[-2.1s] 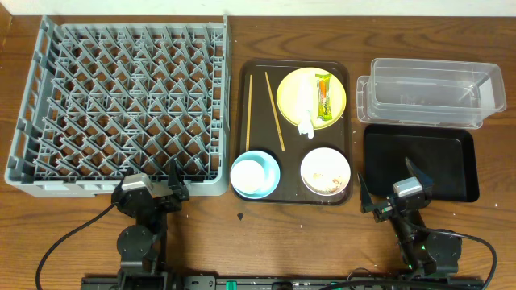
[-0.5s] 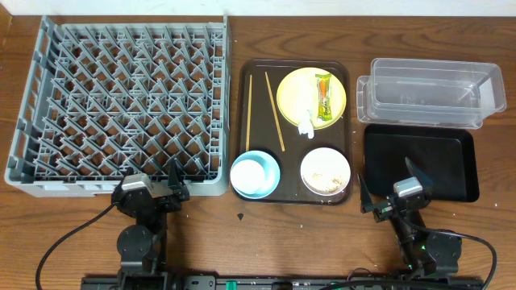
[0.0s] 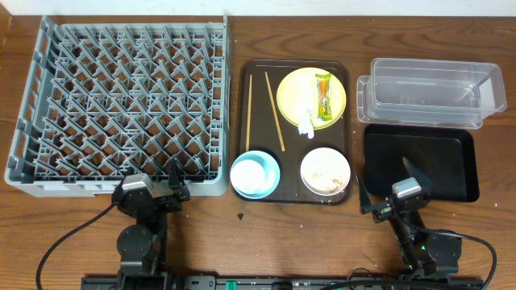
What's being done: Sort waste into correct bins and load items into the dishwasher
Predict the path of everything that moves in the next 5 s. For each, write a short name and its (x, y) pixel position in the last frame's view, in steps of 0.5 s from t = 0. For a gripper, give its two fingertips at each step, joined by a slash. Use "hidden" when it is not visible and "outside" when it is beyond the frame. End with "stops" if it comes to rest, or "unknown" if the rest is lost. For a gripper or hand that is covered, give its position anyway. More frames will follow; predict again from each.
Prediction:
crumpled white napkin: (306, 107) (306, 107) (306, 107) (306, 107) (306, 107) (339, 98) (390, 88) (410, 97) hidden (413, 98) (413, 98)
green and orange snack wrapper: (324, 97) (324, 97) (324, 97) hidden hidden hidden (324, 97) (324, 97) (324, 97) (325, 98) (353, 97)
robot's left gripper: (133, 167)/(172, 160) (153, 152)/(195, 158) (143, 125)/(188, 127) stops
robot's right gripper: (358, 174)/(402, 159) (355, 171)/(398, 151) (355, 101)/(395, 86) (306, 98)/(342, 89) (293, 105)/(313, 100) (308, 109)/(308, 109) (407, 77)/(408, 77) (394, 65)/(414, 86) (302, 80)/(331, 76) (311, 95)/(334, 92) (329, 89)/(329, 89)

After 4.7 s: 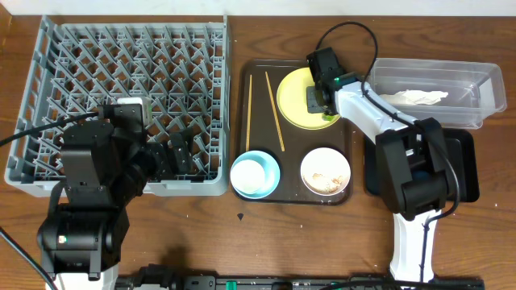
green and orange snack wrapper: (326, 98) (372, 96) (408, 96) (404, 101) hidden (404, 101) (404, 101) hidden hidden (404, 101) (404, 101)
white cup: (248, 175) (248, 175) (248, 175) (248, 175) (248, 175) (248, 175) (255, 172) (273, 112) (256, 130) (247, 138) (230, 133)
robot's left gripper: (146, 125)/(190, 126) (146, 125)/(190, 126) (146, 125)/(190, 126) (146, 125)/(190, 126) (147, 126)/(191, 127) (149, 149)/(191, 146) (147, 150)/(189, 145) (185, 124)/(219, 128) (238, 134)/(244, 150) (239, 139)/(242, 151) (230, 130)/(240, 137)
robot's right gripper: (325, 100)/(326, 100) (380, 59)/(380, 59) (406, 72)/(425, 91) (357, 85)/(381, 93) (263, 152)/(281, 143) (256, 172)/(266, 167) (267, 168)/(267, 168) (288, 105)/(288, 105) (257, 123)/(257, 123) (253, 127)/(253, 122) (258, 124)/(263, 112)

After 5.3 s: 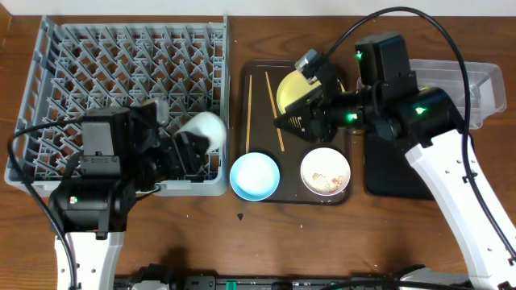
pinkish white bowl: (325, 171) (325, 171) (325, 171) (325, 171) (325, 171) (328, 168) (333, 164) (348, 157) (389, 146) (401, 144) (404, 144)
rice food scraps: (326, 178) (326, 178) (326, 178) (326, 178) (326, 178) (329, 175) (334, 171) (351, 165) (392, 161) (401, 169) (404, 177)
robot's left gripper: (183, 143)/(206, 138) (124, 159)/(150, 149) (136, 161)/(161, 152) (131, 165)/(167, 149) (161, 139)/(198, 140) (161, 142)/(202, 147) stops
robot's right gripper: (277, 122)/(287, 112) (285, 129)/(298, 119) (286, 131)/(300, 121) (287, 132)/(301, 122) (303, 137)/(323, 134) (295, 167)/(308, 166) (301, 173)/(301, 173) (327, 144)/(327, 144) (373, 137)/(373, 137) (400, 142)/(400, 142) (404, 140)/(404, 140)

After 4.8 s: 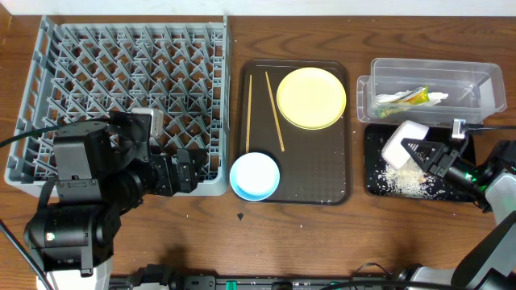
pinkish white bowl: (405, 144) (404, 144) (405, 147) (397, 150) (358, 156) (320, 162) stops
rice food scraps: (405, 177) (404, 177) (404, 177) (404, 177) (407, 173) (411, 166) (410, 167) (408, 170) stops
robot's left gripper: (161, 142)/(203, 148) (161, 142)/(203, 148) (161, 142)/(203, 148) (161, 142)/(203, 148) (161, 142)/(203, 148) (161, 142)/(203, 148) (169, 126)/(209, 128) (226, 96)/(264, 101) (255, 117)/(278, 120) (272, 116)/(290, 118) (271, 118)/(285, 118)
robot's right gripper: (404, 141)/(404, 141) (403, 141)/(403, 141) (405, 142)/(405, 142) (402, 145)/(402, 145) (339, 162)/(339, 162) (308, 171)/(308, 171) (302, 148)/(327, 143) (333, 133)/(358, 133) (333, 137)/(357, 137) stops

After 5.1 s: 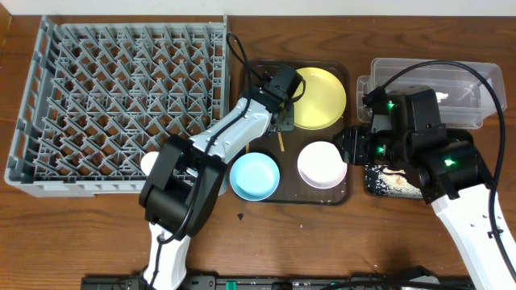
wooden chopstick: (275, 111) (272, 113) (257, 110) (225, 90) (216, 109) (212, 115) stops
wooden chopstick: (249, 114) (249, 114) (249, 114) (249, 114) (249, 114) (249, 114) (249, 114) (257, 113) (264, 114) (247, 117) (229, 121)
robot's left gripper: (270, 117)/(284, 118) (274, 122)/(276, 122) (259, 125)/(260, 125) (220, 95)/(222, 96) (209, 113)/(213, 113) (236, 97)/(246, 98) (248, 114)/(257, 116) (257, 119)/(263, 121) (262, 119)/(263, 120) (209, 98)/(211, 98) (207, 111)/(217, 113)

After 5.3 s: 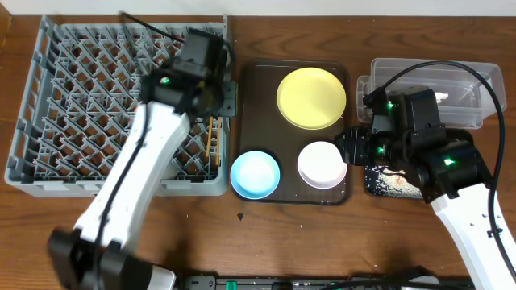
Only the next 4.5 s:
pinkish white bowl: (322, 164) (322, 164) (322, 164) (322, 164) (322, 164) hidden hidden (150, 92) (161, 97) (170, 104)
robot's left gripper: (215, 97)/(233, 98) (279, 140)/(295, 144) (298, 156)/(310, 160) (302, 158)/(309, 160) (306, 160)/(307, 160) (266, 115)/(267, 115) (138, 84)/(140, 85) (136, 90)/(137, 90) (149, 88)/(151, 89) (158, 97)/(165, 100)
robot's right gripper: (336, 140)/(357, 140) (338, 146)/(360, 147) (355, 145)/(381, 151) stops

